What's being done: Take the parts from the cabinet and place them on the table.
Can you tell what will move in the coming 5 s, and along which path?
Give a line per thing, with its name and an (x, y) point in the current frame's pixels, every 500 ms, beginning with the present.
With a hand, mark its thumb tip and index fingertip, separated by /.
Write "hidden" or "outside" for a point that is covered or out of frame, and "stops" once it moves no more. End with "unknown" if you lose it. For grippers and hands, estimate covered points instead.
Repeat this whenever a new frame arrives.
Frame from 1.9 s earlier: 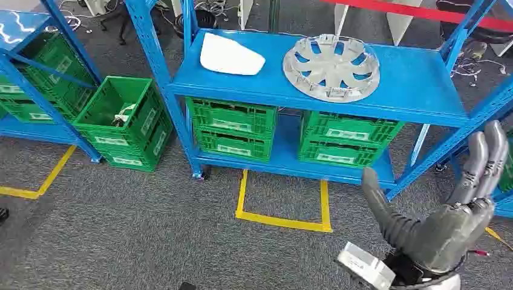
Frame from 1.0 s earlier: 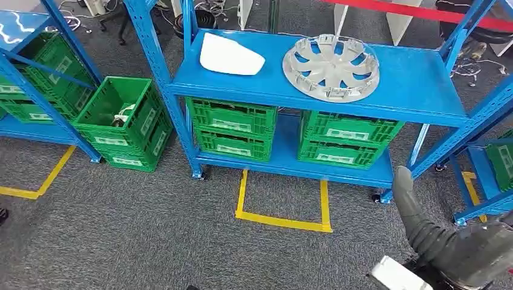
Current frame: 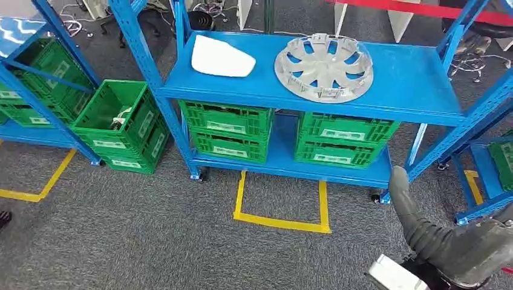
silver wheel hubcap: (324, 69) (319, 70) (303, 73) (303, 104) (299, 133) (290, 153) (295, 156) (301, 158) (302, 158) (299, 158) (297, 158)
right robot hand: (398, 167)/(512, 196) (390, 167)/(512, 178) (394, 169)/(512, 178) (390, 171)/(509, 158) (387, 173)/(507, 143) (388, 174)/(500, 147) (382, 187)/(447, 162) (377, 199)/(395, 177) (380, 199)/(380, 175) (388, 191)/(390, 162) (393, 175)/(396, 143)

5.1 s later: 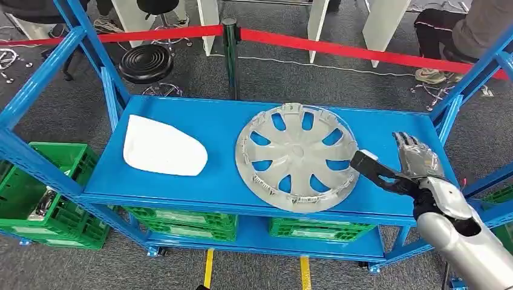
silver wheel hubcap: (297, 158) (297, 158) (298, 159) (303, 159) (329, 177) (336, 187) (340, 187) hidden hidden hidden hidden
right robot hand: (391, 167)/(394, 134) (350, 179)/(352, 149) (340, 191)/(342, 155) (337, 199)/(345, 173) (359, 224)/(368, 207) (372, 234)/(376, 218) (382, 236)/(379, 219) outside outside outside outside

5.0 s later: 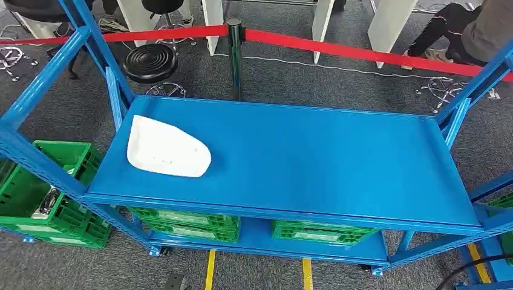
silver wheel hubcap: hidden hidden (507, 108) (490, 94) (480, 89) (477, 88) (478, 88) (481, 87) (477, 85) (475, 84) (467, 82)
right robot hand: outside outside outside (507, 200)/(512, 189) (501, 184)/(512, 174) (498, 180)/(510, 171) (498, 179)/(510, 170) (502, 178)/(512, 169) (497, 174)/(509, 165) (495, 172)/(508, 163) (482, 169)/(498, 162)

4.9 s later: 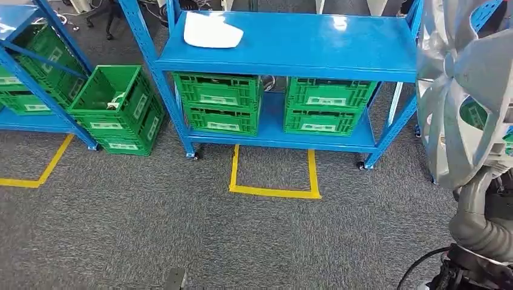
silver wheel hubcap: (468, 82) (463, 82) (463, 82) (456, 83) (450, 83) (449, 79) (442, 77) (448, 79) (459, 73) (456, 69) (454, 68)
right robot hand: (483, 169)/(499, 162) (478, 171)/(494, 163) (468, 168)/(486, 162) (462, 172)/(481, 165) (455, 176)/(476, 168) (450, 172)/(473, 163) (443, 178)/(470, 166) (446, 189)/(473, 174) (455, 186)/(481, 172) (459, 179)/(483, 166) (455, 177)/(479, 164)

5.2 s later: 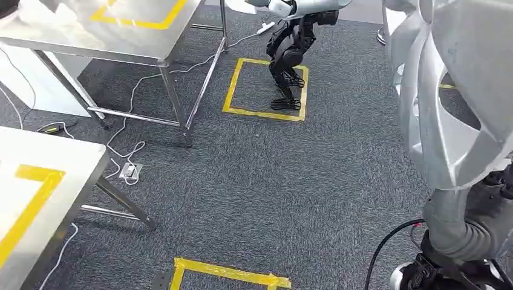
silver wheel hubcap: (453, 67) (453, 67) (444, 67) (433, 67) (426, 66) (421, 65) (418, 63) (412, 63) (401, 66) (353, 84) (274, 112)
right robot hand: (453, 176)/(478, 163) (448, 176)/(474, 163) (441, 176)/(467, 163) (434, 176)/(460, 162) (427, 172)/(452, 159) (421, 168)/(445, 154) (418, 165)/(441, 150) (414, 163)/(436, 149) (406, 160)/(427, 148) (361, 160)/(377, 147) (281, 162)/(287, 144)
human hand on the left: outside outside outside outside outside outside outside outside (21, 169)/(13, 164) (31, 158)/(21, 152) (22, 155)/(13, 151)

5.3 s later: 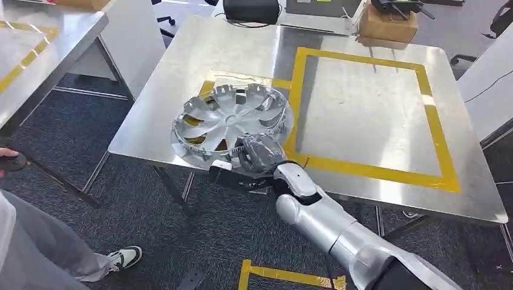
silver wheel hubcap: (232, 127) (294, 108) (355, 90) (366, 95) (365, 105) (363, 116) (365, 119) (367, 120) (365, 119) (363, 118) (361, 118)
right robot hand: (239, 163)/(239, 143) (291, 135)/(289, 117) (342, 108)/(339, 92) (354, 110)/(352, 92) (355, 120)/(354, 99) (356, 130)/(357, 105) (355, 100)/(371, 75) (354, 59)/(388, 35) (400, 112)/(431, 76) (447, 166)/(475, 118) (484, 208)/(510, 151)
human hand on the left: (18, 154)/(10, 150) (17, 156)/(9, 149) (17, 157)/(9, 149) (20, 158)/(13, 148) (24, 157)/(17, 148) (28, 157)/(22, 147) (39, 154)/(35, 143) (52, 151)/(49, 139) (52, 150)/(46, 138) (52, 149)/(44, 138) (52, 148)/(42, 138)

